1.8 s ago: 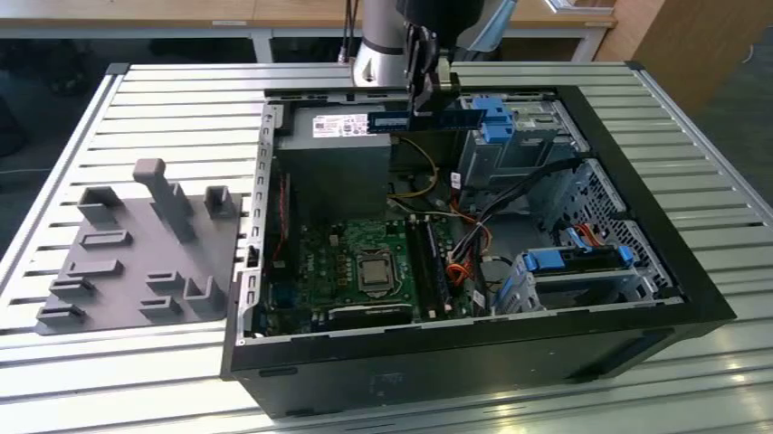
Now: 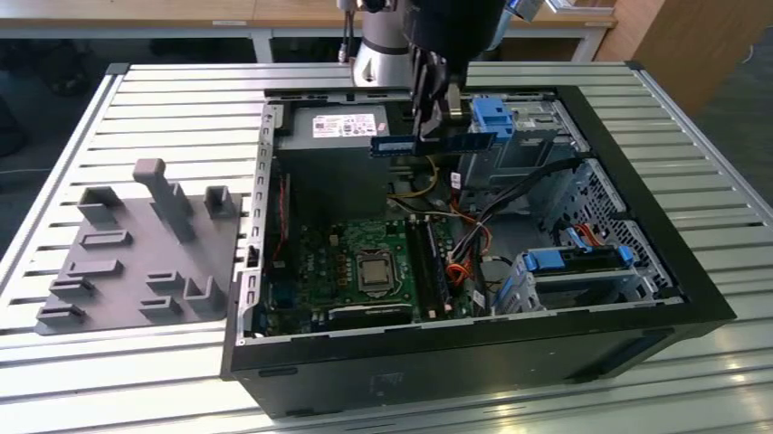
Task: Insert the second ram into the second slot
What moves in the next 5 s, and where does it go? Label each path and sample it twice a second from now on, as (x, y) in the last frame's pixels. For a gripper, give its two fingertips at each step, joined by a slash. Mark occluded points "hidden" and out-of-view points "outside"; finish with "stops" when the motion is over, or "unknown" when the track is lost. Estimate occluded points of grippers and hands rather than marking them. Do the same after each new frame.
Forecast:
blue RAM stick: (432, 145) (432, 147) (432, 149) (433, 151) (434, 153) (434, 154) (433, 156) (433, 158) (433, 160) stops

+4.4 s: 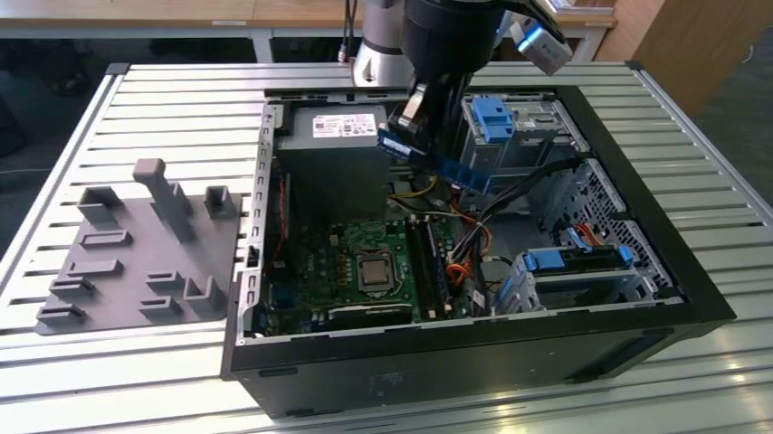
blue RAM stick: (432, 162) (432, 164) (432, 167) (432, 169) (432, 171) (431, 173) (430, 176) (429, 177) (428, 179) stops

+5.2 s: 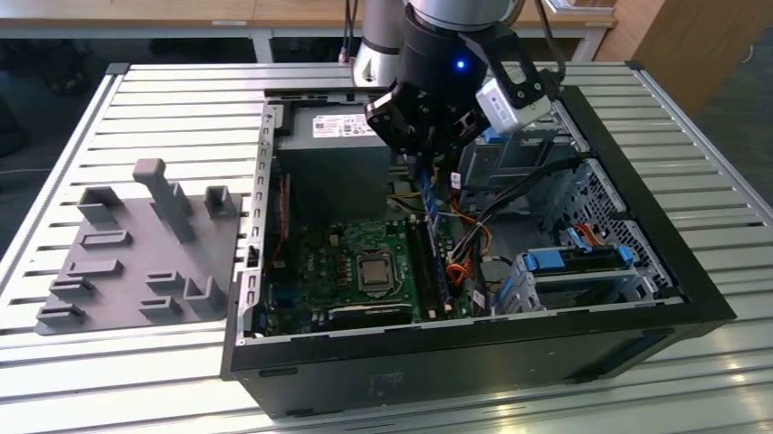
blue RAM stick: (425, 184) (427, 193) (429, 199) (428, 204) (428, 208) (428, 212) (428, 214) (428, 220) (428, 225) (428, 230) (429, 234)
gripper: (422, 187)/(418, 188) (424, 193)/(420, 193) (426, 198)/(422, 198) (426, 203)/(422, 203) (425, 207)/(422, 207) (425, 207)/(422, 208) (426, 212)/(422, 212) (425, 216)/(422, 217) (425, 222)/(422, 222) (426, 228)/(423, 228) (426, 232)/(423, 232)

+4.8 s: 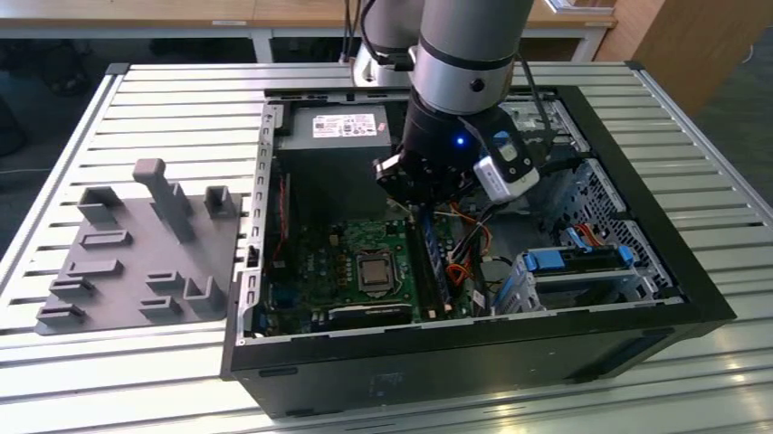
blue RAM stick: (429, 233) (429, 236) (429, 239) (429, 244) (428, 246) (428, 249) (428, 252) (428, 255) stops
gripper: (426, 230)/(423, 231) (426, 233)/(423, 234) (426, 234)/(422, 235) (425, 239)/(422, 239) (425, 243)/(421, 243) (424, 247)/(421, 247) (424, 248)/(421, 248) (424, 251)/(421, 251) (424, 254)/(420, 254) stops

